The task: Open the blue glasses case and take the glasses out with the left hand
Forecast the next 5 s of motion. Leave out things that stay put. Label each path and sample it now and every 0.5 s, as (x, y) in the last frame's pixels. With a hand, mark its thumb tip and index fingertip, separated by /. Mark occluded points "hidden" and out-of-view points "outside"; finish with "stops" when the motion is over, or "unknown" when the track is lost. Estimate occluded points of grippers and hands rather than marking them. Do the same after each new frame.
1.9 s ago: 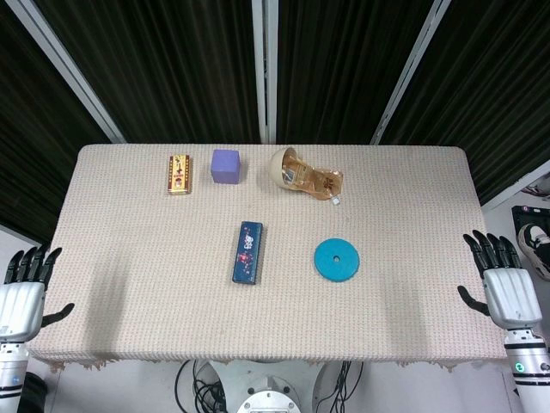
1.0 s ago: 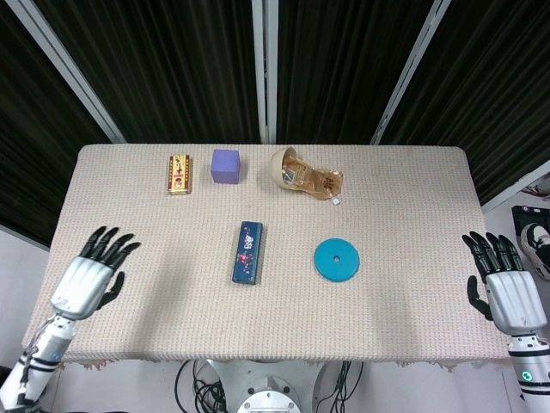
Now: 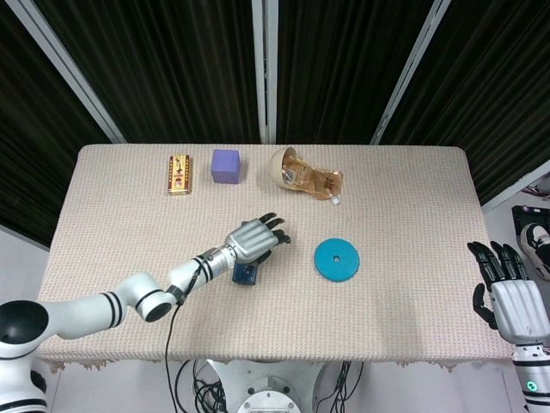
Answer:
blue glasses case: (247, 253) (235, 254) (226, 255) (225, 256) (225, 256) (224, 254) (221, 252) (221, 251) (220, 249) (220, 243) (221, 236)
left robot hand: (269, 253)/(290, 241) (233, 246)/(247, 237) (209, 248)/(221, 235) (210, 262)/(229, 237) (223, 269)/(245, 231) (218, 266)/(238, 227) (214, 263)/(230, 232) (212, 260)/(227, 235) (212, 257)/(225, 236) (211, 249)/(224, 229) (211, 234)/(224, 211)
right robot hand: (480, 284)/(468, 244) (476, 282)/(463, 242) (471, 280)/(457, 240) (469, 279)/(455, 240) (469, 280)/(456, 241) (467, 280)/(455, 241) (467, 280)/(455, 241) (469, 280)/(457, 242) (471, 281)/(459, 242) (471, 282)/(460, 243) (474, 285)/(463, 245)

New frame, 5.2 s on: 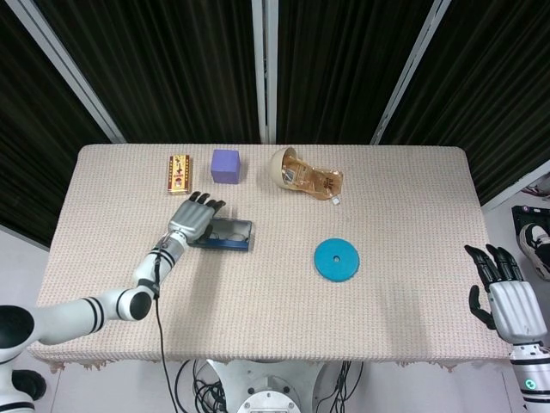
blue glasses case: (221, 233) (223, 225) (223, 225) (229, 238) (211, 258) (197, 260) (201, 266) (209, 280) (209, 286) stops
wire-framed glasses: (221, 237) (221, 237) (221, 237) (223, 249) (194, 259) (183, 256) (189, 258) (205, 265) (210, 270) stops
left robot hand: (211, 228)/(224, 203) (215, 225)/(226, 206) (229, 250)/(243, 232) (235, 264)/(249, 247) (199, 270)/(209, 253) (174, 240)/(182, 221) (187, 245)/(197, 220) (205, 259)/(221, 230) (207, 266)/(222, 240) (208, 267)/(218, 253) (209, 267)/(216, 256)

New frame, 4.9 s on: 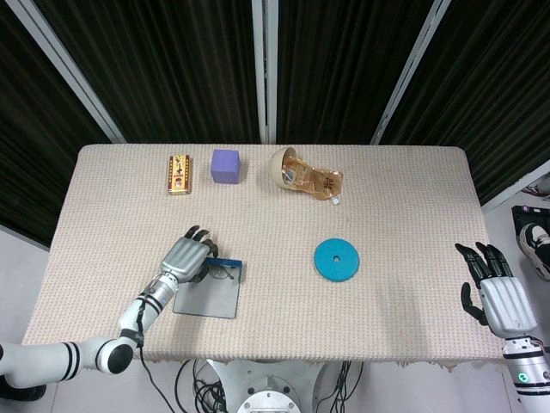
blue glasses case: (209, 286) (205, 287) (207, 277) (217, 244) stops
wire-framed glasses: (210, 270) (208, 271) (211, 262) (220, 233) (210, 276) (210, 274) (210, 274) (210, 274) (210, 274) (206, 269) (182, 286)
left robot hand: (209, 267)/(216, 256) (207, 266)/(216, 256) (211, 256)/(219, 247) (215, 229)/(224, 216) (221, 226)/(230, 215) (225, 244)/(236, 218) (205, 275)/(212, 259) (208, 277)/(213, 265) (208, 276)/(210, 270) (205, 272)/(206, 268) (180, 287)/(181, 283)

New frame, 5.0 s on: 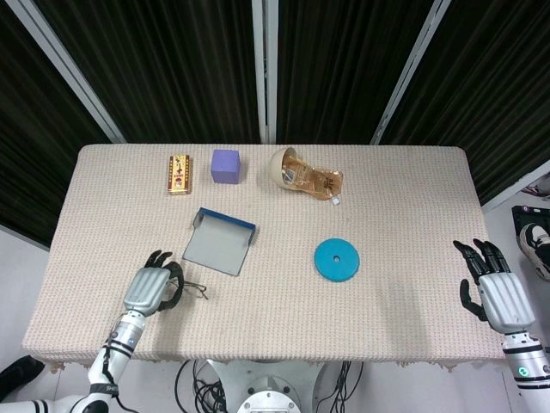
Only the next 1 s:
wire-framed glasses: (182, 286) (187, 297) (186, 297)
left robot hand: (180, 287)/(181, 283) (185, 300)/(191, 286) (141, 264)/(131, 216)
right robot hand: (465, 279)/(454, 241) (465, 281)/(454, 242) (475, 280)/(467, 240)

